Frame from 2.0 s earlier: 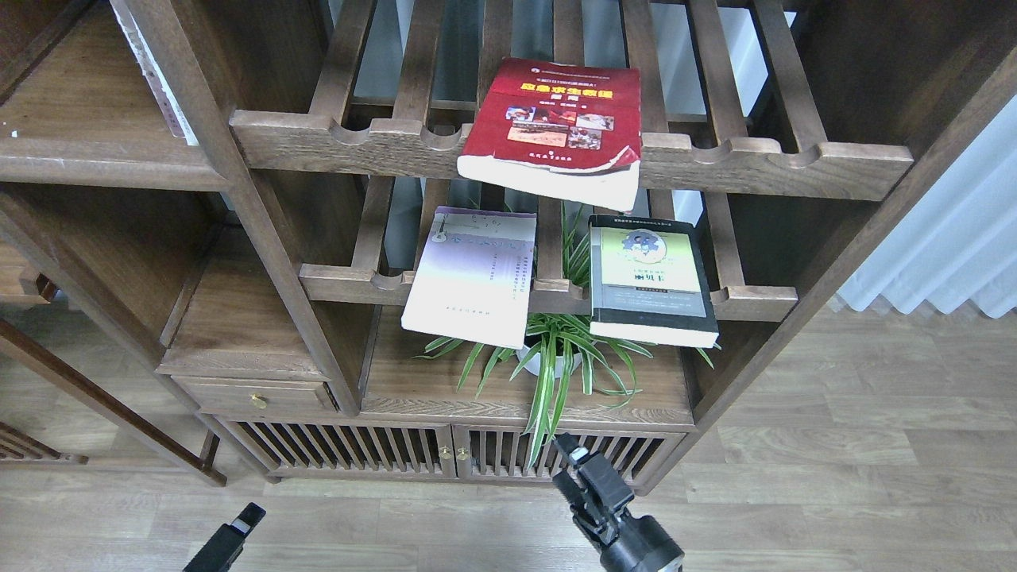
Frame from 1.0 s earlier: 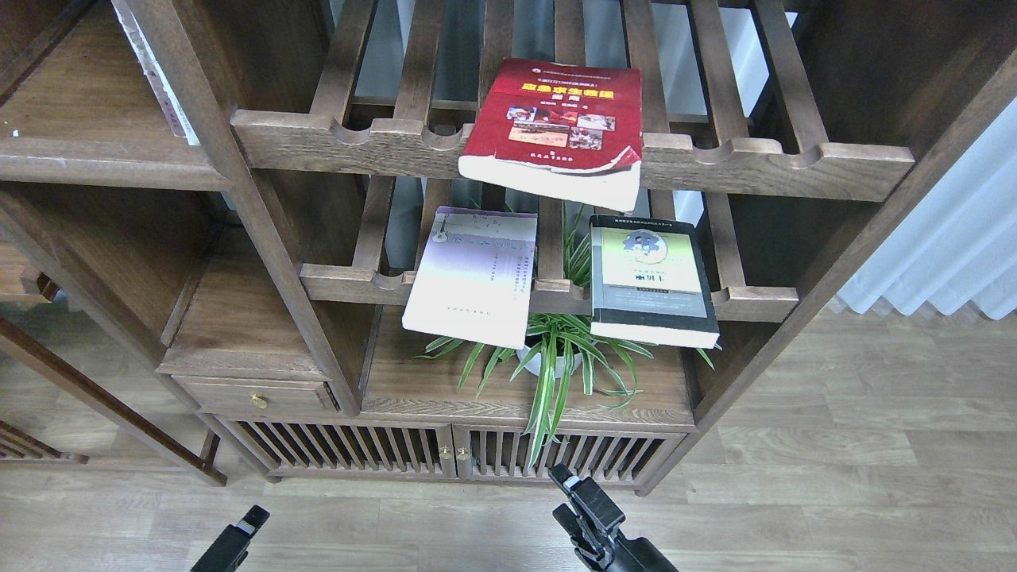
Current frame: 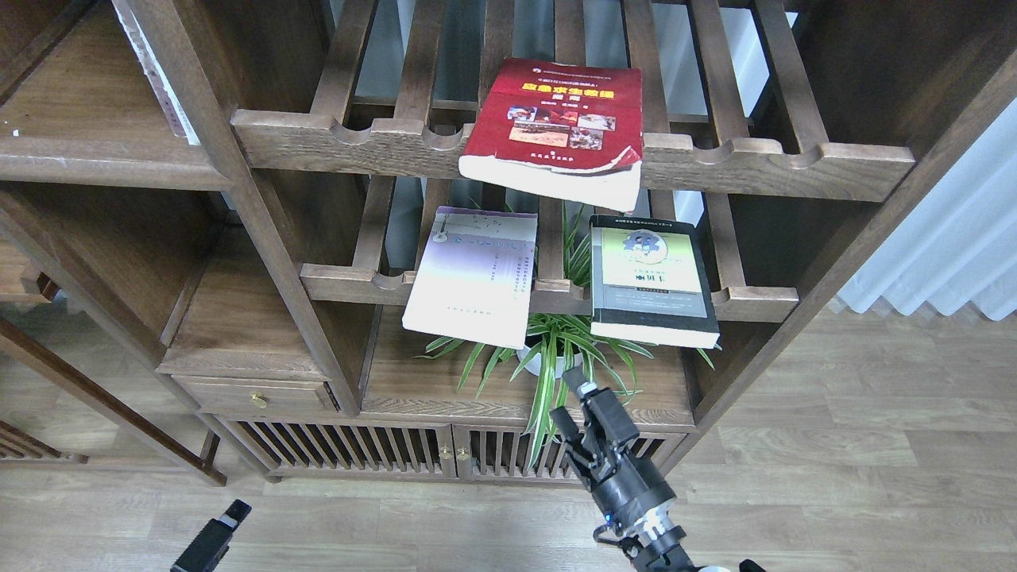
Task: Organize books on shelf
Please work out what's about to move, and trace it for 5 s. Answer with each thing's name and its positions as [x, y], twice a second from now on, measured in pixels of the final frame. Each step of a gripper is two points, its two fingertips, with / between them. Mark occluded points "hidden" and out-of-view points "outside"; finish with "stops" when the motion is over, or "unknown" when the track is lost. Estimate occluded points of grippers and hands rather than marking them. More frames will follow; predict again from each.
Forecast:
green and black book: [651, 281] [651, 281] [654, 276] [655, 275] [654, 274] [650, 278] [636, 314] [616, 390] [551, 428] [495, 466] [435, 475]
robot's left gripper: [207, 502]/[268, 540] [200, 503]/[261, 541] [198, 502]/[260, 539] [199, 502]/[261, 539] [197, 500]/[259, 537] [197, 493]/[259, 530] [184, 481]/[245, 516] [207, 493]/[266, 529] [228, 486]/[287, 521] [258, 487]/[312, 526] [309, 478]/[367, 509]
robot's right gripper: [606, 369]/[546, 391] [663, 345]/[601, 356] [651, 341]/[588, 356] [661, 317]/[603, 328] [671, 308]/[644, 309] [655, 310]/[653, 310] [645, 377]/[643, 377] [624, 450]/[622, 450] [565, 449]/[562, 450] [505, 484]/[503, 486] [462, 487]/[461, 489]

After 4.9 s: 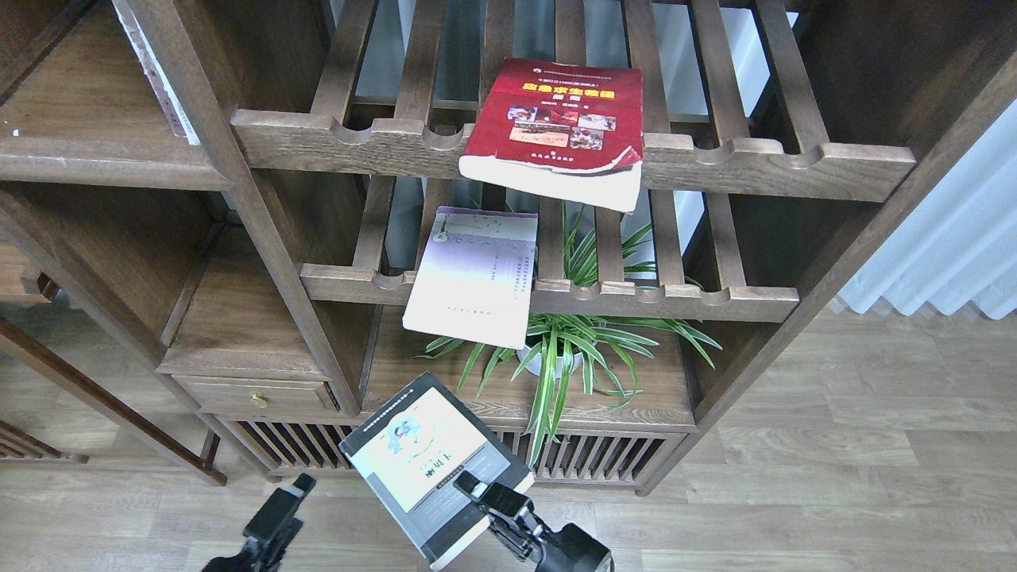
green and black book: [437, 470] [426, 494] [420, 495] [422, 499] [423, 505] [409, 499] [362, 489] [232, 431] [103, 373] [24, 238] [5, 76]
robot's left gripper: [299, 481]/[356, 514] [337, 467]/[395, 497] [359, 469]/[416, 500] [388, 473]/[397, 478] [388, 478]/[392, 480] [368, 479]/[372, 481] [325, 483]/[329, 485] [170, 435]/[175, 437] outside outside outside
robot's right gripper: [462, 484]/[461, 486] [455, 514]/[454, 516] [445, 516]/[443, 518] [447, 523]/[445, 525] [457, 514]/[455, 516] [499, 475]/[458, 522] [513, 468]/[465, 520] [511, 469]/[462, 519] [515, 471]/[467, 521] [516, 483]/[468, 534] [516, 483]/[468, 533]

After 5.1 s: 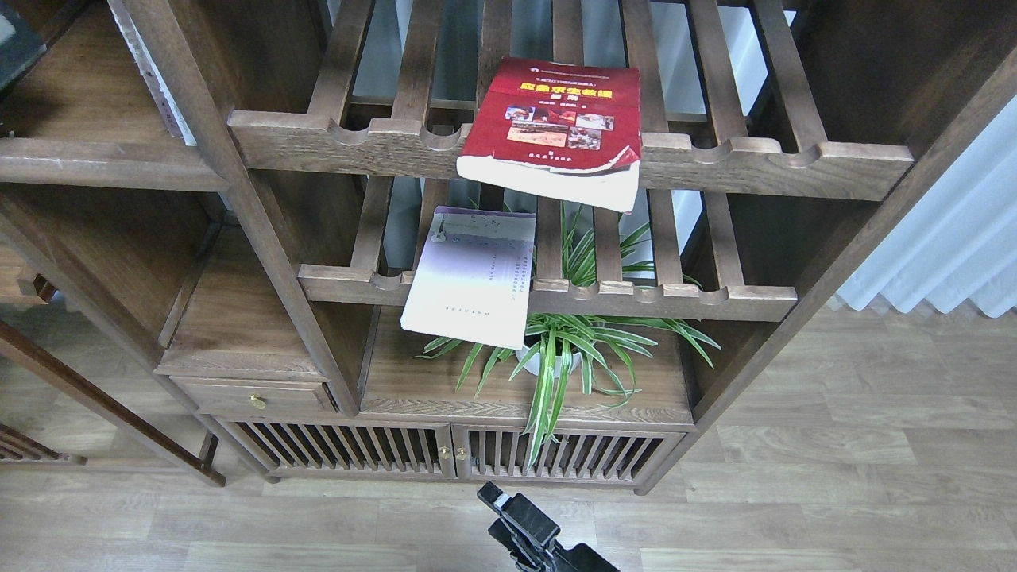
green and black book: [5, 40] [17, 21] [42, 13] [86, 16] [100, 57] stops
robot's left gripper: outside outside outside outside outside outside outside outside/[30, 171] [21, 250]/[107, 298] [34, 300]/[115, 343] [29, 316]/[109, 358]
robot's right gripper: [516, 483]/[468, 534] [515, 487]/[467, 538] [515, 488]/[467, 539] [513, 481]/[464, 531] [519, 475]/[469, 523] [526, 466]/[476, 511] [544, 454]/[491, 493] [558, 448]/[503, 480] [558, 419]/[499, 444] [651, 297]/[587, 311] [685, 243]/[613, 266]

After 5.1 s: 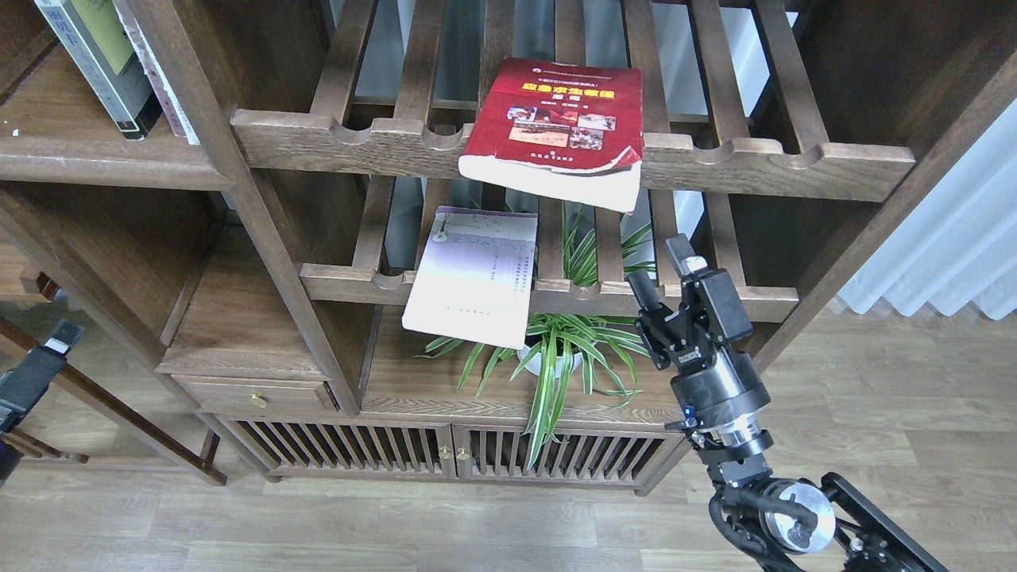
red book: [555, 133] [555, 133] [555, 133] [555, 133] [555, 133] [555, 133] [557, 131] [563, 126] [580, 129] [628, 182] [679, 264]
robot's left gripper: [29, 317]/[109, 358] [22, 321]/[103, 362] [17, 324]/[98, 364] [14, 323]/[96, 364] [14, 323]/[96, 363] [15, 322]/[97, 363] [11, 325]/[94, 365] [6, 326]/[91, 365] [5, 330]/[89, 369] [2, 343]/[87, 380] [16, 341]/[99, 379]
robot's right gripper: [682, 241]/[609, 268] [592, 240]/[515, 287] [587, 190]/[502, 236] [585, 166]/[499, 212] [575, 154]/[492, 200] [583, 137]/[500, 182] [603, 121]/[527, 158] [582, 127]/[551, 141] [592, 154]/[588, 156] [645, 242]/[641, 243] [720, 328]/[716, 329]

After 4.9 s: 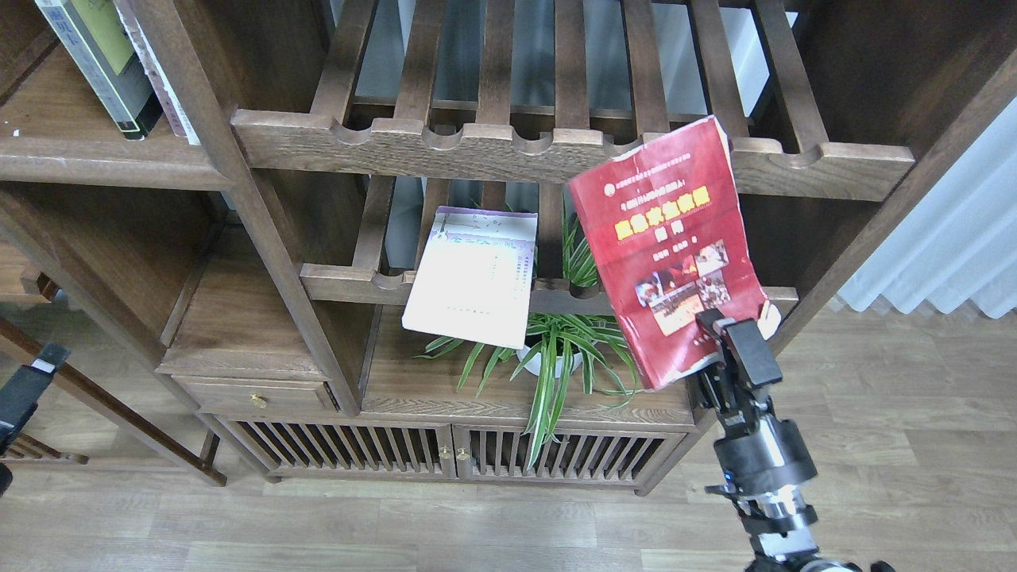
red book: [672, 253] [716, 326] [746, 379] [695, 405] [617, 417] [500, 429] [465, 440] [455, 450] [458, 461] [458, 459] [325, 436]
robot's left gripper: [17, 342]/[99, 379] [14, 342]/[97, 379] [70, 357]/[144, 395] [142, 386]/[207, 424] [237, 424]/[296, 457] [331, 430]/[387, 458] [395, 434]/[445, 460] [415, 426]/[445, 442] [429, 429]/[434, 431] [420, 437]/[424, 439] [281, 441]/[286, 443]
robot's right gripper: [713, 320]/[710, 320] [782, 373]/[779, 374] [794, 420]/[791, 420] [712, 428]/[709, 429] [623, 425]/[621, 426] [542, 433]/[540, 435] [508, 445]/[506, 446] [497, 456]/[494, 458] [504, 459]/[490, 470] [521, 436]/[466, 480] [527, 436]/[470, 482]

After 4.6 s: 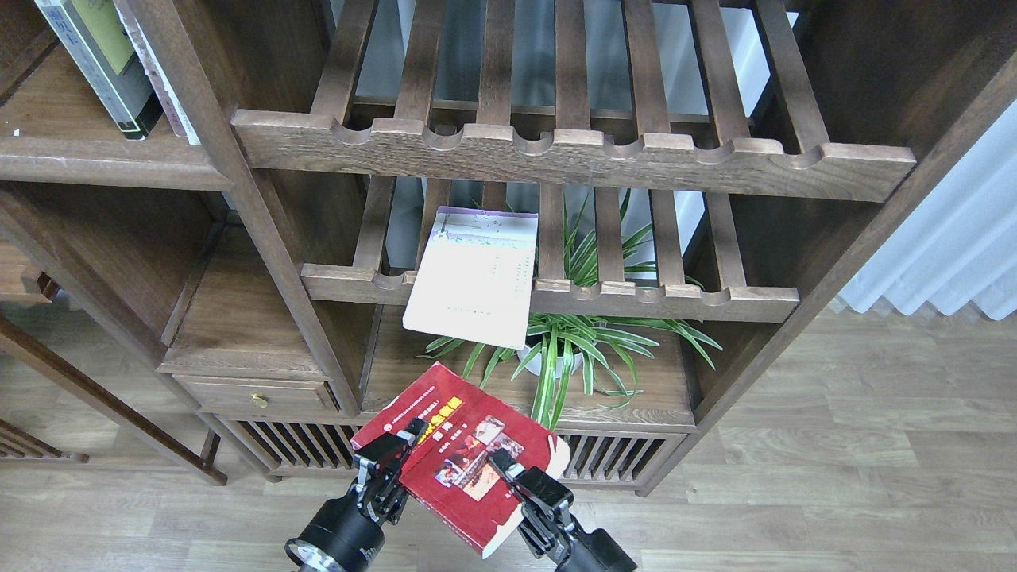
red book: [459, 458] [291, 431] [126, 399] [19, 281] [5, 159] [4, 82] [8, 47] [20, 19] [47, 19] [81, 55] [88, 60]
robot's left gripper: [395, 444]/[399, 446] [244, 425]/[248, 427] [48, 341]/[54, 344] outside outside outside outside outside outside outside outside
robot's right gripper: [523, 436]/[467, 481] [525, 437]/[468, 483] [524, 441]/[467, 487] [524, 447]/[467, 494] [526, 451]/[470, 498] [529, 452]/[472, 498] stops

